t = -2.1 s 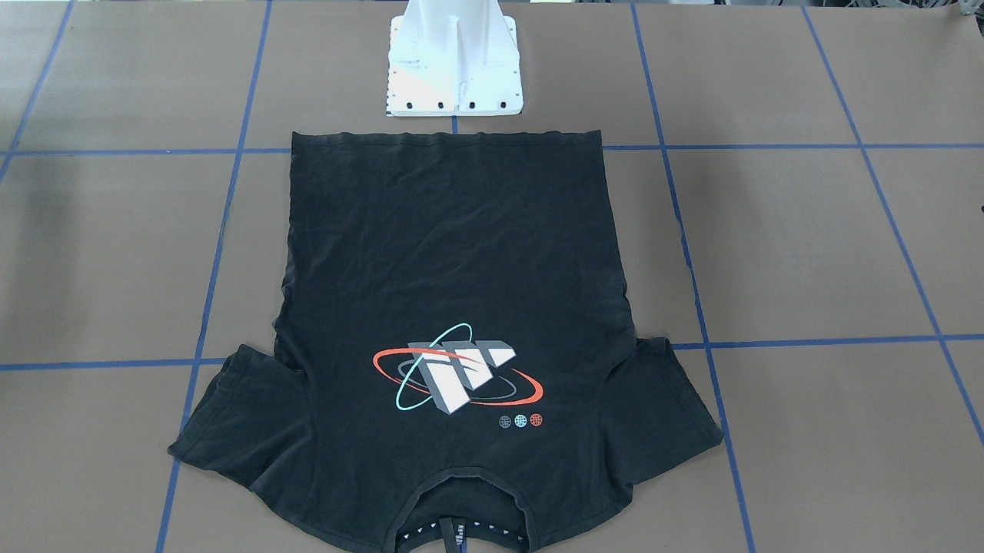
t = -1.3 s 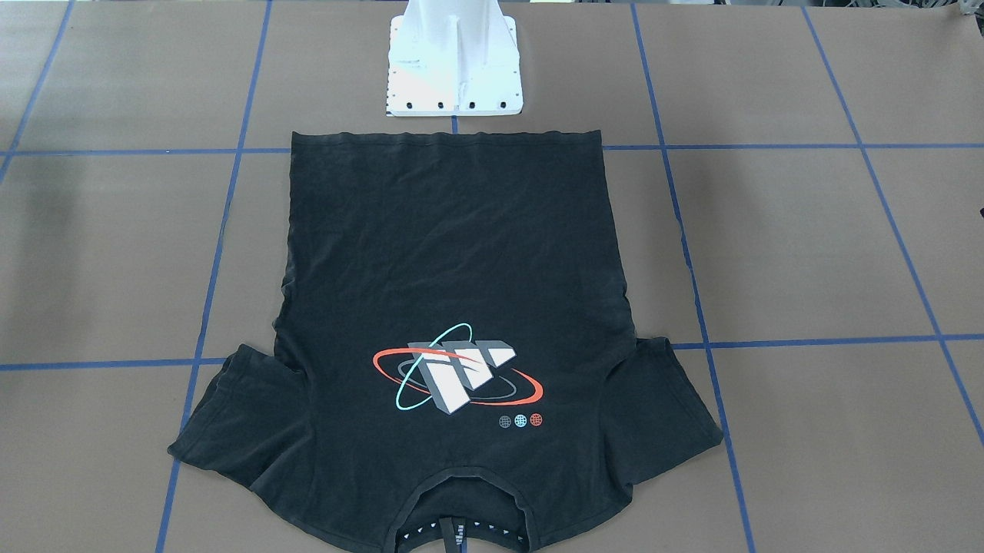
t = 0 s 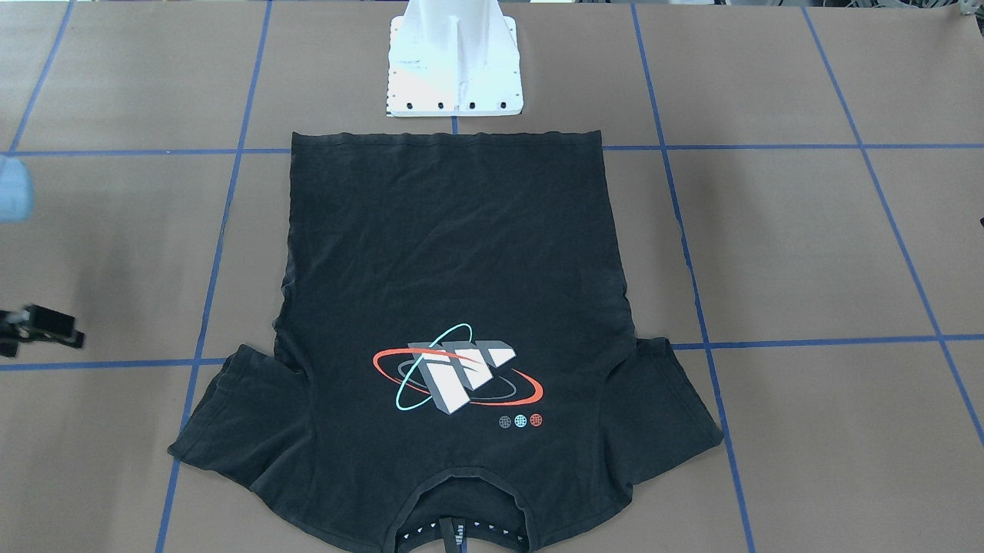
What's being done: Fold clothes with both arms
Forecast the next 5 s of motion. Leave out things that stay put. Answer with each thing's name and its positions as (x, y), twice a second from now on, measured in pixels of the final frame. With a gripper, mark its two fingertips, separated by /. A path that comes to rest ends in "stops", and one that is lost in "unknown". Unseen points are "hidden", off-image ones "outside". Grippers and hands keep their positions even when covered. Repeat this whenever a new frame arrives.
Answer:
robot's left gripper: outside outside/(982, 232) outside/(978, 233) outside/(976, 234) outside/(975, 235) outside/(975, 235) outside/(975, 235) outside/(975, 235) outside/(974, 235) outside/(974, 235) outside/(965, 248)
robot's right gripper: (142, 395)/(79, 402) (167, 436)/(106, 448) (182, 451)/(128, 465) (193, 446)/(145, 459) (186, 451)/(164, 457) (187, 451)/(187, 451) (241, 422)/(241, 422) (324, 404)/(323, 404) (357, 409)/(356, 409) (376, 414)/(376, 415) (391, 418)/(375, 419)

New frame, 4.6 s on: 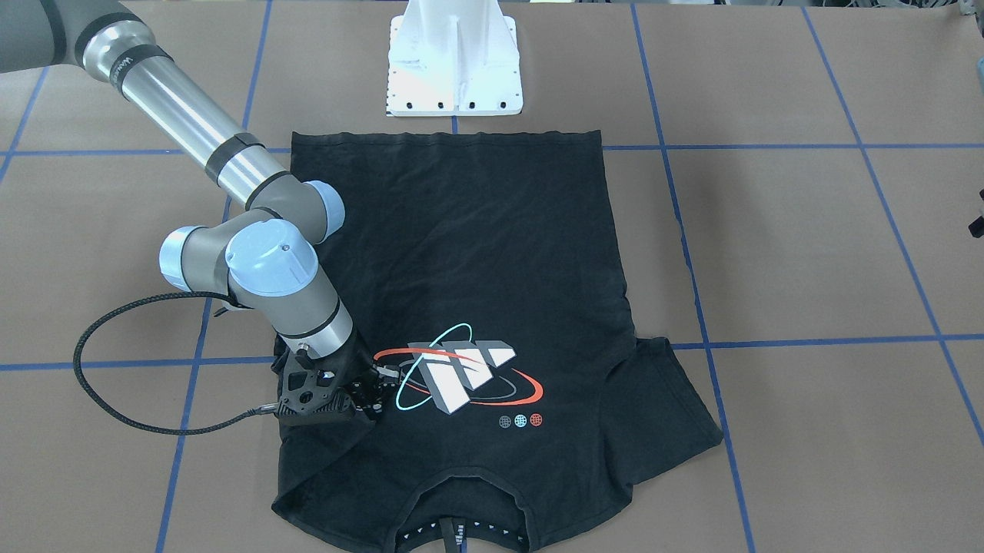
robot's left gripper: outside/(974, 235) outside/(957, 260) (891, 339)/(832, 313) (799, 393)/(745, 365) (769, 431)/(723, 409) (747, 441)/(712, 425) (737, 444)/(710, 432) (732, 444)/(706, 432) (726, 443)/(705, 434) (717, 434)/(715, 433) (727, 400)/(726, 400)
robot's right gripper: (377, 415)/(376, 415) (401, 415)/(373, 416) (388, 350)/(333, 357) (317, 291)/(264, 303) (309, 287)/(257, 299) (309, 289)/(257, 300) (310, 291)/(258, 302) stops

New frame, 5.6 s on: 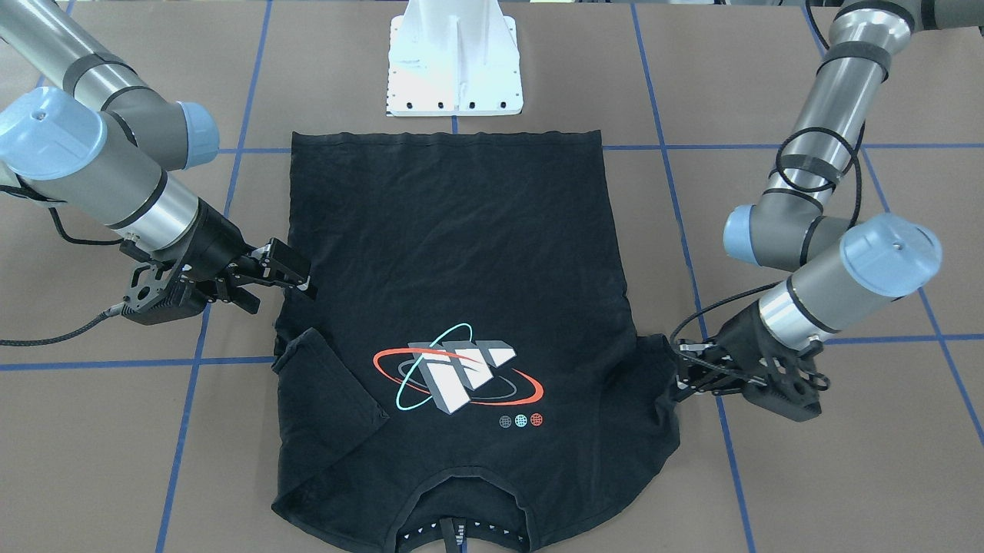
robot's left gripper: (674, 396)/(674, 396) (585, 399)/(584, 399) (566, 423)/(565, 423) (568, 402)/(538, 394) (604, 321)/(557, 303) (622, 299)/(576, 282) (629, 295)/(584, 278) (631, 298)/(585, 281) (631, 299)/(585, 283) (637, 302)/(592, 287) (638, 301)/(594, 289)
robot's right gripper: (313, 298)/(260, 308) (312, 301)/(259, 311) (312, 302)/(259, 312) (314, 302)/(262, 307) (340, 250)/(292, 235) (326, 185)/(289, 164) (310, 158)/(281, 138) (306, 142)/(284, 127) (303, 140)/(284, 127) (302, 137)/(294, 132) (298, 138)/(298, 138)

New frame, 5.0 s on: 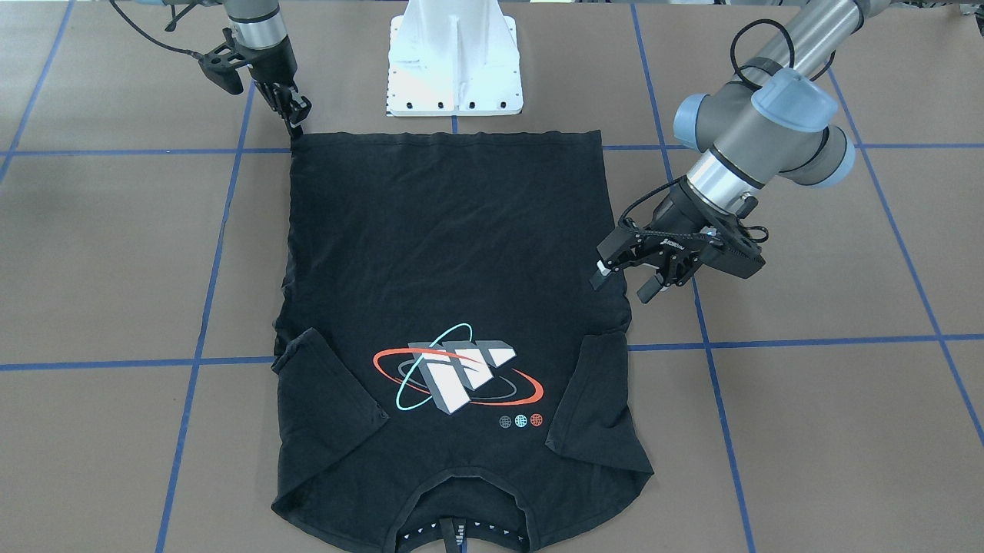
black printed T-shirt: (455, 344) (453, 339) (450, 333) (448, 330) (447, 328) (447, 328) (446, 327) (444, 322) (443, 322) (444, 354) (445, 375)
robot's left gripper: (638, 301)/(594, 288) (643, 238)/(606, 229) (639, 166)/(608, 166) (620, 134)/(592, 140) (607, 126)/(584, 133) (598, 128)/(586, 132) (590, 122)/(589, 123) (579, 89)/(579, 89) (584, 96)/(584, 96) (613, 196)/(612, 196) (647, 275)/(646, 275)
robot's right gripper: (298, 137)/(298, 137) (299, 124)/(299, 124) (297, 107)/(297, 107) (293, 104)/(293, 104) (292, 105)/(292, 105) (292, 105)/(292, 105) (290, 105)/(290, 105) (283, 90)/(283, 90) (275, 108)/(275, 108) (281, 182)/(281, 182) (245, 277)/(245, 277)

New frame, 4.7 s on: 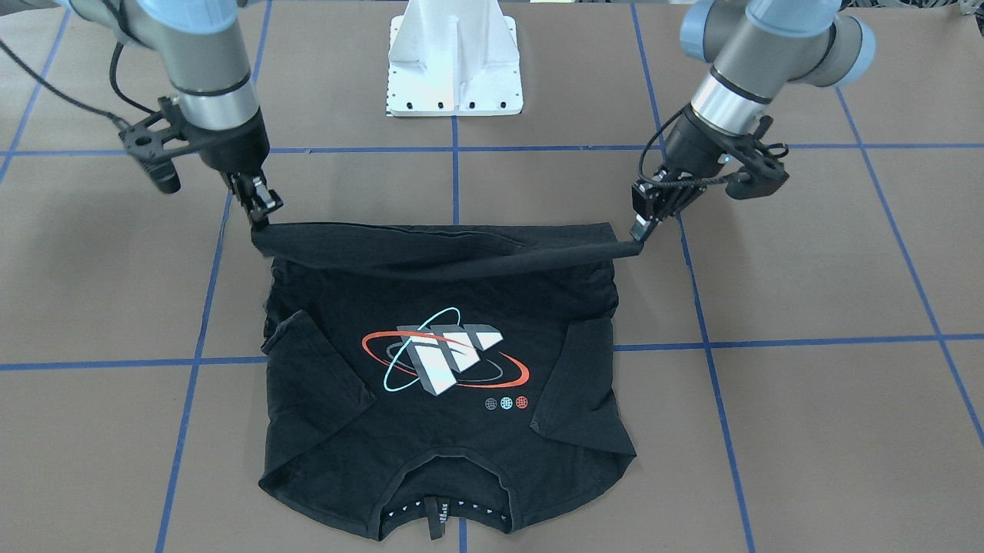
black printed T-shirt: (444, 370) (445, 379) (446, 387) (448, 390) (451, 393) stops
robot's left gripper: (636, 239)/(635, 240) (657, 302)/(656, 302) (671, 356)/(671, 357) (678, 379)/(678, 379) (678, 407)/(678, 408) (685, 423)/(684, 423) (686, 431)/(685, 431) (695, 438)/(688, 442) (708, 436)/(683, 447) stops
robot's right gripper: (261, 228)/(261, 228) (236, 323)/(236, 323) (214, 382)/(214, 382) (214, 419)/(214, 419) (228, 444)/(228, 444) (235, 453)/(235, 453) (234, 455)/(234, 455) (243, 461)/(241, 459) (271, 460)/(242, 432) (291, 354)/(263, 330) (291, 299)/(271, 274)

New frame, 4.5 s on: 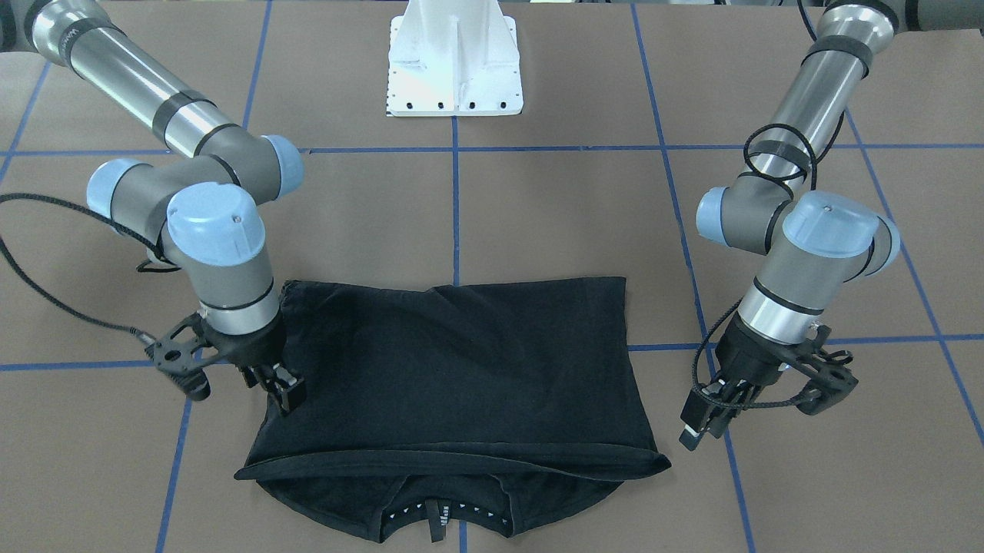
black printed T-shirt: (452, 399) (452, 399) (452, 399) (452, 399) (450, 397) (431, 369) (411, 342) (392, 314) (387, 283) (383, 253) (383, 253)
robot's left gripper: (712, 434)/(687, 445) (713, 434)/(689, 445) (713, 434)/(688, 444) (715, 433)/(691, 443) (720, 430)/(696, 441) (726, 428)/(702, 439) (726, 424)/(702, 435) (721, 413)/(697, 421) (690, 387)/(665, 392) (633, 317)/(609, 321) (572, 248)/(545, 257)
robot's right gripper: (290, 362)/(262, 337) (291, 300)/(270, 275) (298, 293)/(281, 269) (304, 295)/(287, 271) (303, 296)/(292, 281) (295, 293)/(295, 293) (281, 260)/(281, 260) (296, 151)/(296, 150) (335, 69)/(325, 61) (347, 87)/(314, 58) (341, 167)/(312, 137)

